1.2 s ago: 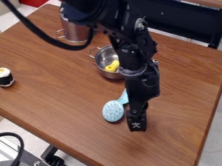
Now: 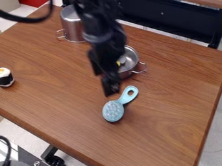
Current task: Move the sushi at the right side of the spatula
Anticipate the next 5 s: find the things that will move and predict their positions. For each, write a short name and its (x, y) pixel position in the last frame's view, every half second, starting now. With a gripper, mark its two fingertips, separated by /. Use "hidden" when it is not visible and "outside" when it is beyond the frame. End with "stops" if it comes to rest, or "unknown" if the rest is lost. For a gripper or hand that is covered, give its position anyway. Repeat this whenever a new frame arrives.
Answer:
toy sushi roll: (5, 77) (5, 77) (5, 77) (5, 77) (3, 78) (2, 79) (2, 82) (6, 81) (35, 79) (79, 81) (122, 82)
black robot gripper: (112, 94)/(97, 73) (72, 81)/(66, 62) (42, 79)/(41, 61) (13, 74)/(18, 58) (3, 78)/(8, 63) (0, 86)/(3, 70) (0, 89)/(3, 74) (3, 87)/(7, 73) (31, 85)/(36, 71) (75, 86)/(80, 72) (119, 87)/(123, 74)

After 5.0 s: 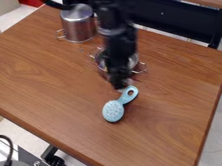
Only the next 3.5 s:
toy sushi roll: (122, 82) (142, 88) (163, 93) (171, 95) stops
black robot gripper: (119, 87)/(123, 74) (141, 94)/(140, 81) (164, 101)/(157, 87) (175, 104)/(163, 89) (177, 105)/(162, 88) (178, 103)/(160, 84) (170, 99)/(152, 75) (152, 101)/(136, 79)

